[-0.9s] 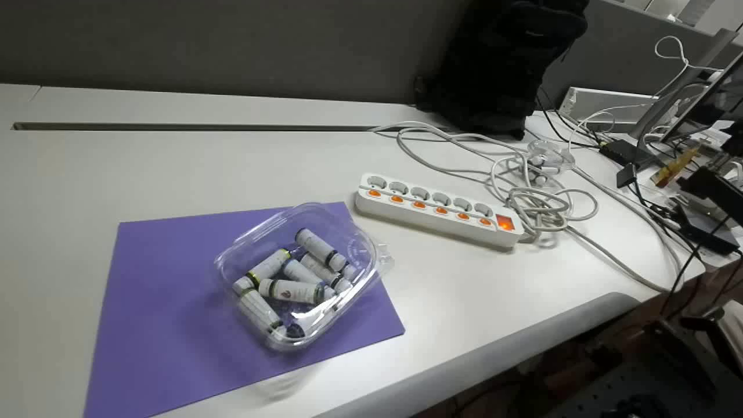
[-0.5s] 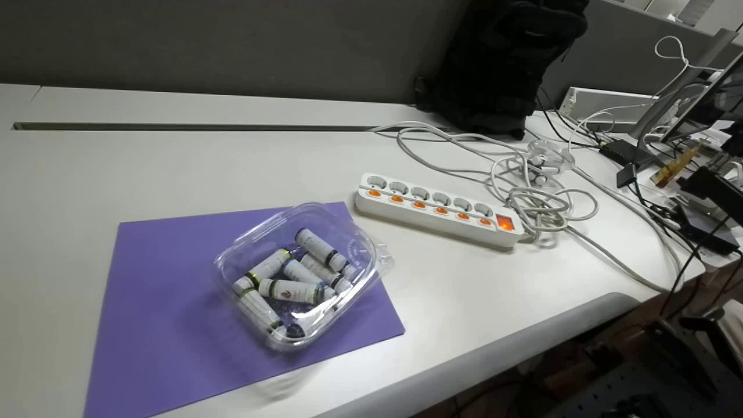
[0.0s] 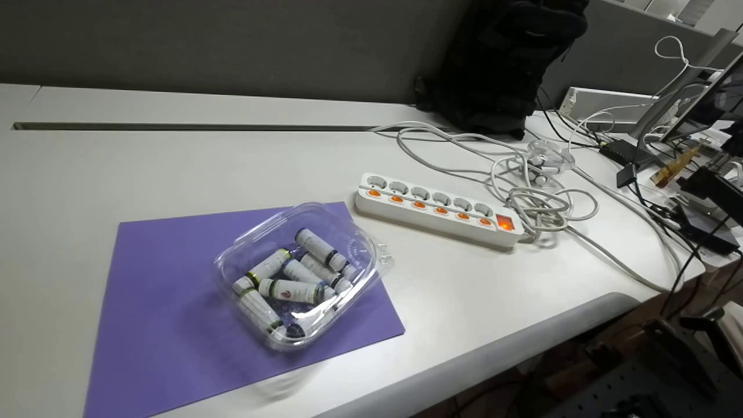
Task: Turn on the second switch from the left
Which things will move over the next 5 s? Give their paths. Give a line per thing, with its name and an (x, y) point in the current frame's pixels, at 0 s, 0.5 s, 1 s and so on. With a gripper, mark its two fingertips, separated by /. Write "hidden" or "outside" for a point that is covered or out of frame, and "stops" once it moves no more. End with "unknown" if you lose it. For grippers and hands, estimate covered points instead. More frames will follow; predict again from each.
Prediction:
black robot gripper: outside outside (536, 18)/(619, 41) (486, 93)/(561, 106) (484, 95)/(558, 109) (472, 123)/(541, 130) (461, 148)/(497, 150) (449, 172)/(458, 172) (442, 188)/(447, 188) (436, 194)/(440, 194) (426, 194)/(430, 195)

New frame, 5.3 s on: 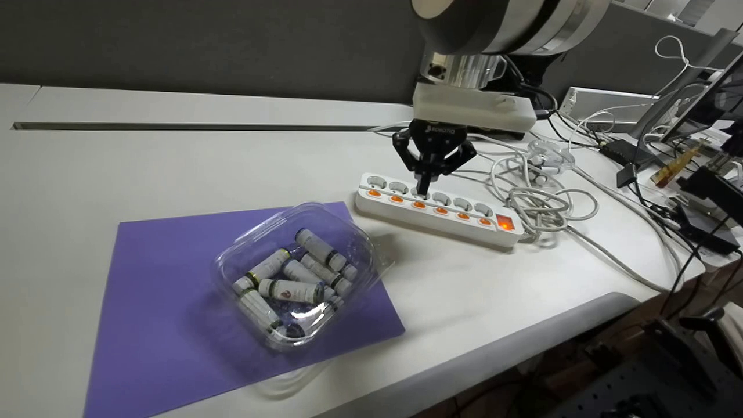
black robot gripper: (419, 194)/(424, 195) (416, 191)/(421, 193) (405, 188)/(410, 189) (397, 194)/(402, 195) (390, 200)/(394, 201) stops

